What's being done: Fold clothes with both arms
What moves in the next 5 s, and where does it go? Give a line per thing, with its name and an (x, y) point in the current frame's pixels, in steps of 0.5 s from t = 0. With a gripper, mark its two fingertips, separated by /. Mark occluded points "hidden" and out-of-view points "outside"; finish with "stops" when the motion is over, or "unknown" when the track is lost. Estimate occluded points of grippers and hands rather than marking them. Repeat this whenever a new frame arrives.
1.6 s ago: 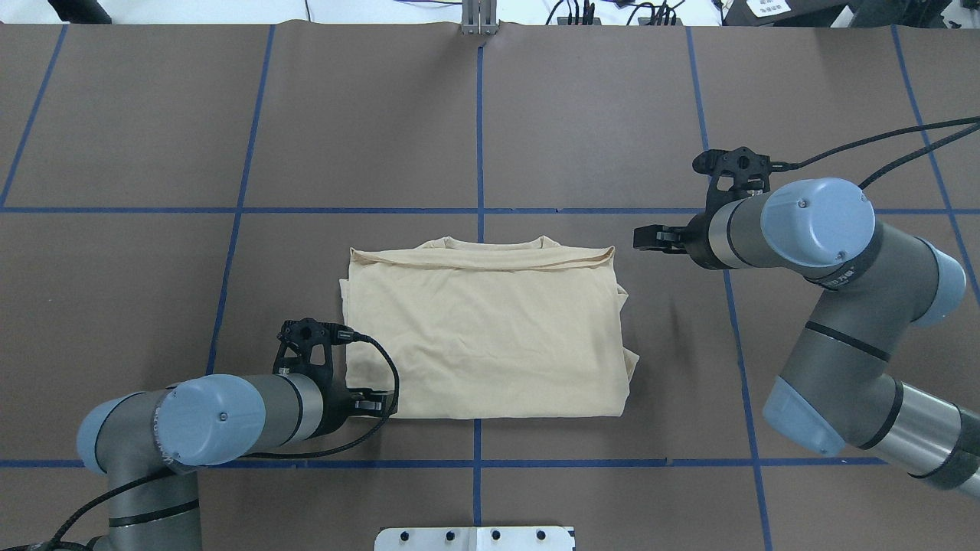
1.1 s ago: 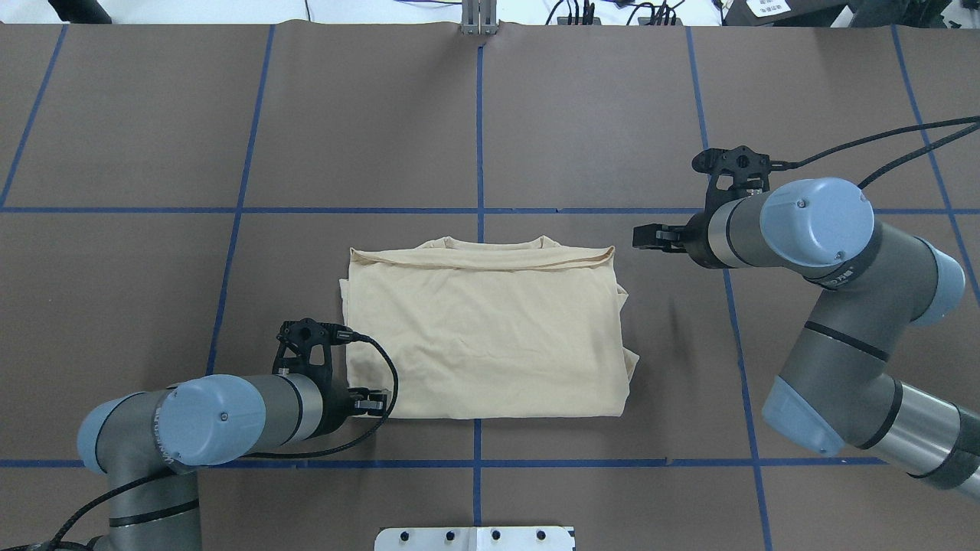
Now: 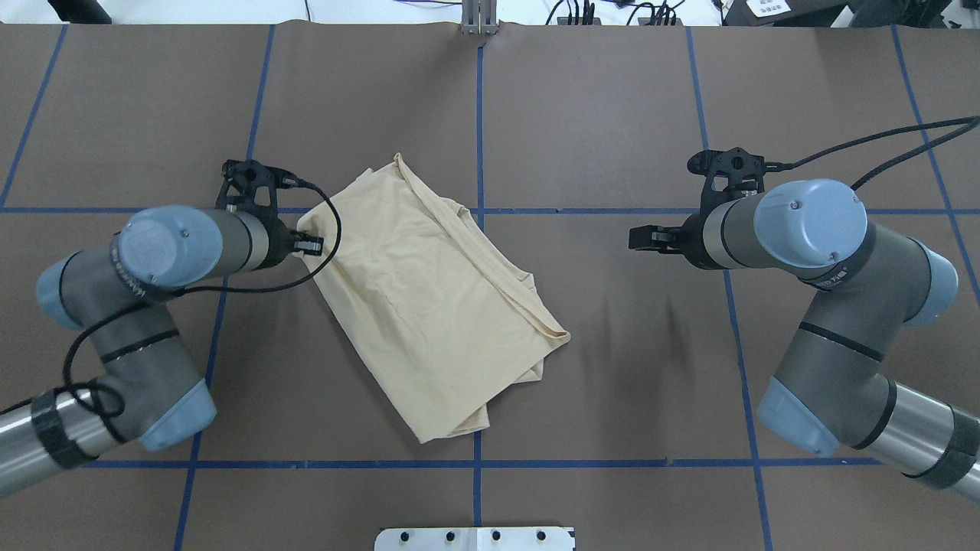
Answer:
cream shirt: (430, 300) (417, 280) (404, 260) (395, 245) (395, 245) (395, 245) (395, 245) (401, 249) (434, 270) (458, 286) (458, 286)
robot's left gripper: (308, 240)/(309, 240) (341, 129)/(343, 130) (297, 122)/(342, 136) (278, 134)/(329, 147) (278, 135)/(330, 149) (279, 136)/(330, 149) (278, 137)/(329, 151) (280, 138)/(331, 152) (283, 141)/(333, 154) stops
robot's right gripper: (637, 244)/(694, 249) (633, 243)/(689, 248) (567, 222)/(622, 236) (490, 232)/(540, 254) (482, 270)/(505, 279) (482, 283)/(497, 289) (483, 285)/(488, 287) (494, 287)/(495, 288) (552, 318)/(552, 318) (539, 328)/(560, 334) (500, 335)/(558, 345)

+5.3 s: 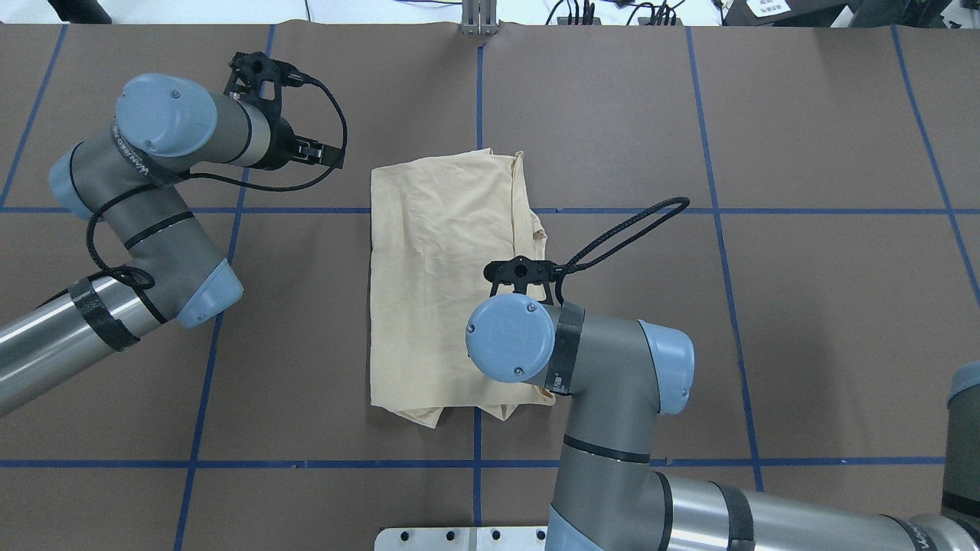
cream shirt: (458, 286) (458, 286) (458, 286) (458, 286) (458, 286) (458, 286) (462, 287) (464, 288) (464, 288) (464, 288) (479, 282)
robot's right gripper: (499, 350)/(556, 350) (471, 304)/(532, 299) (495, 328)/(555, 315) (510, 360)/(566, 343) (527, 367)/(577, 347) (541, 369)/(589, 348) (599, 364)/(646, 340) (597, 327)/(649, 304) (534, 256)/(588, 239) (524, 234)/(576, 220) (561, 223)/(611, 206)

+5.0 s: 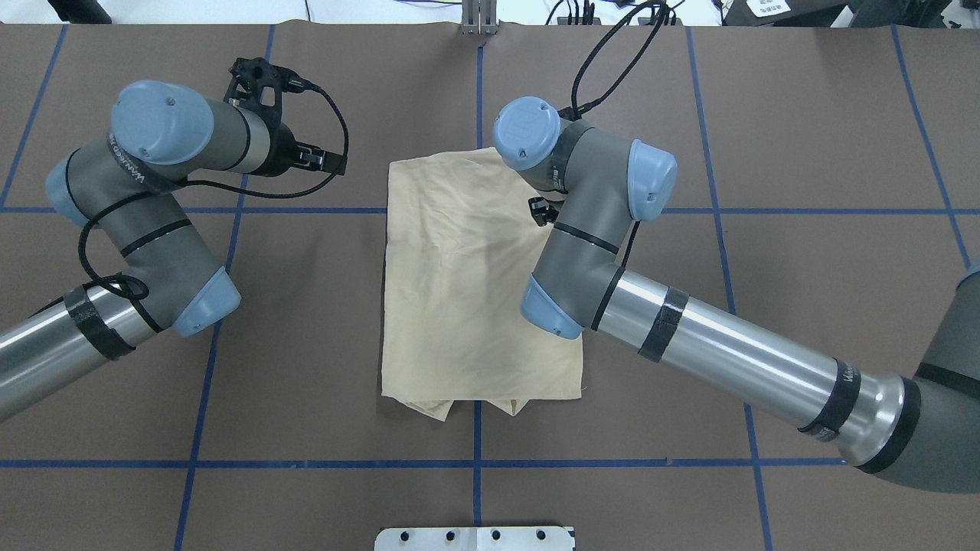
robot's left gripper: (291, 152)/(342, 165) (295, 157)/(345, 170) (333, 227)/(384, 234) (359, 331)/(413, 335) (367, 367)/(419, 372) (380, 385)/(415, 389) (386, 391)/(418, 395) (391, 393)/(412, 395) (395, 393)/(407, 394) (403, 393)/(404, 393) (404, 393)/(405, 393)
robot's right gripper: (565, 221)/(615, 203) (582, 196)/(636, 177) (594, 221)/(656, 213) (580, 270)/(643, 270) (575, 288)/(637, 289) (575, 291)/(637, 292) (574, 294)/(635, 295) (570, 304)/(630, 304) (567, 315)/(626, 317) (536, 341)/(591, 355) (511, 354)/(552, 373)

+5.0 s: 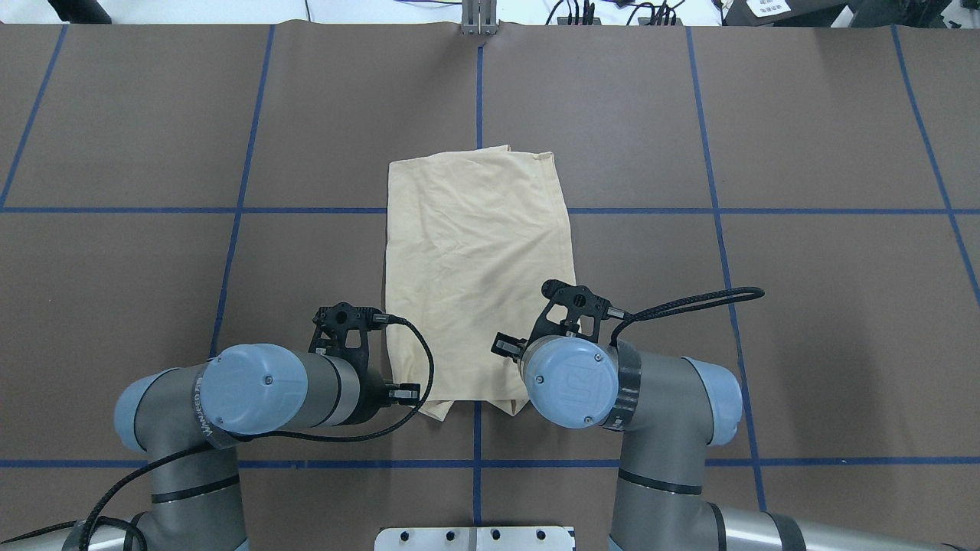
cream shirt: (481, 282) (481, 282) (481, 282) (481, 282) (485, 297) (492, 325) (501, 355) (502, 336) (500, 310) (502, 303) (502, 302)
robot's left gripper: (404, 393)/(405, 393) (403, 393)/(404, 393) (403, 393)/(404, 393) (404, 393)/(405, 393) (407, 392)/(408, 392) (418, 417)/(420, 418) (418, 475)/(420, 475) (422, 399)/(423, 399) (414, 292)/(416, 292) (409, 252)/(411, 252) (371, 224)/(412, 233)
robot's right gripper: (511, 355)/(552, 374) (508, 360)/(545, 378) (509, 361)/(538, 375) (519, 364)/(524, 366) (520, 362)/(522, 363) (530, 403)/(533, 404) (549, 445)/(552, 446) (547, 360)/(550, 361) (544, 290)/(546, 291) (542, 254)/(545, 255) (522, 224)/(550, 235)

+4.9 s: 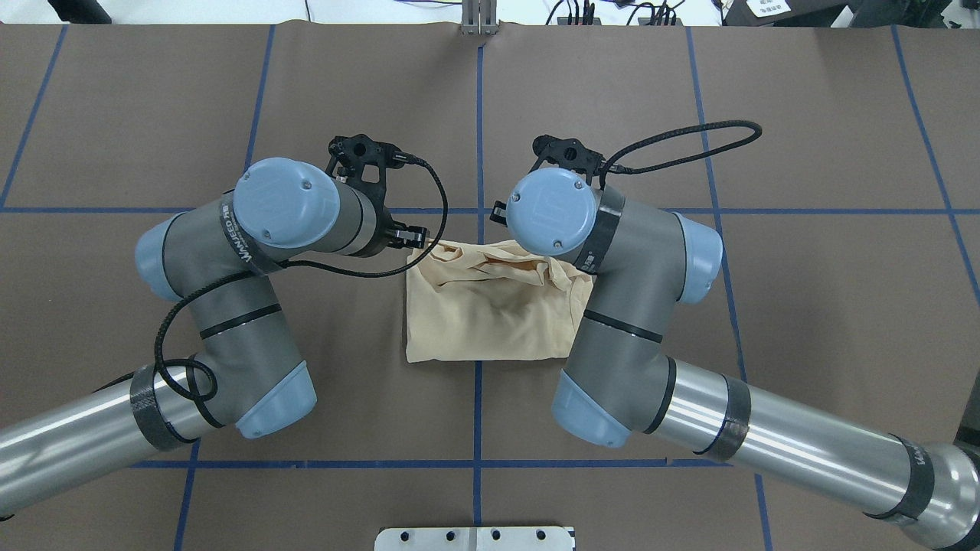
robot's left gripper: (379, 233)/(415, 239) (330, 195)/(383, 215) (321, 189)/(374, 210) (318, 190)/(371, 211) (311, 193)/(364, 214) (308, 194)/(362, 215) (240, 215)/(299, 238) (103, 185)/(169, 218) outside outside outside
robot's right gripper: (526, 229)/(549, 237) (484, 229)/(541, 250) (463, 297)/(520, 316) (469, 283)/(520, 294) (492, 192)/(529, 200) (503, 156)/(557, 168) (630, 139)/(692, 142) (849, 148)/(916, 137) outside outside outside

